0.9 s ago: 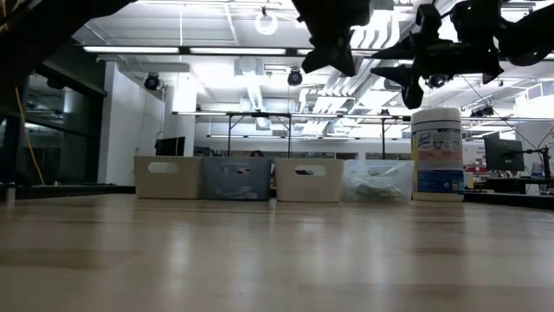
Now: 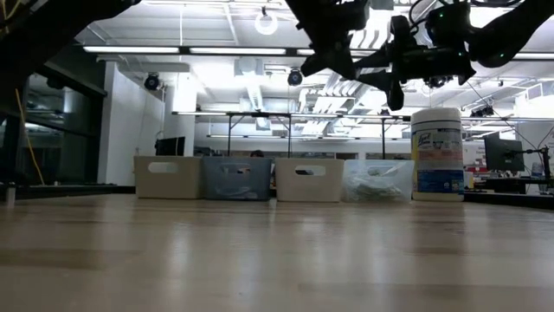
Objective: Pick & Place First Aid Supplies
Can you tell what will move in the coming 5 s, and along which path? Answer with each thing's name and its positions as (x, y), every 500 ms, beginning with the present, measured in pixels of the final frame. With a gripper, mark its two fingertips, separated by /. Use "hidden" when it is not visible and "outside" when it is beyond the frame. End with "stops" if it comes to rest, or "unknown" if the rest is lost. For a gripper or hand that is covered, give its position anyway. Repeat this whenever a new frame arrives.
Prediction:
small flat white packet: (357, 77) (357, 77) (357, 77) (359, 94) (362, 110) (362, 135) (361, 156) (360, 163) (364, 171) (366, 176) (366, 176)
robot's left gripper: (347, 76)/(347, 76) (351, 73)/(351, 73) (353, 73)/(351, 77) (314, 84)/(310, 87) (305, 73)/(303, 73) outside outside (262, 27)/(267, 23) (189, 61)/(194, 58) (152, 83)/(156, 80) (152, 105)/(155, 103)
robot's right gripper: (352, 66)/(353, 76) (352, 67)/(352, 67) (353, 75)/(353, 75) (354, 86)/(354, 86) (353, 102)/(353, 102) (351, 131)/(351, 131) (350, 148)/(350, 148) (349, 155)/(349, 156) (350, 152)/(356, 156) (348, 102)/(353, 107) (380, 21)/(379, 32)

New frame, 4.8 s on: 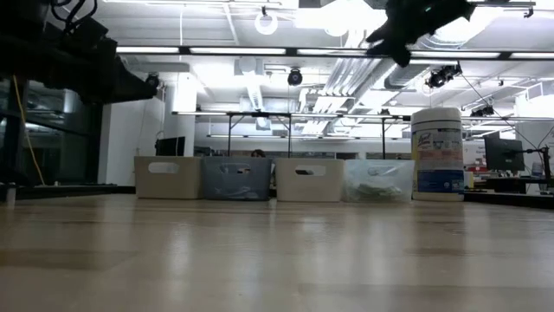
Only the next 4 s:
robot's left gripper: (152, 93)/(155, 90) (151, 104)/(154, 102) (143, 93)/(146, 90) stops
robot's right gripper: (362, 47)/(363, 58) outside/(403, 7) outside/(430, 15) outside/(444, 10) (447, 6)/(434, 24) (429, 67)/(422, 81) (435, 74)/(425, 85) stops

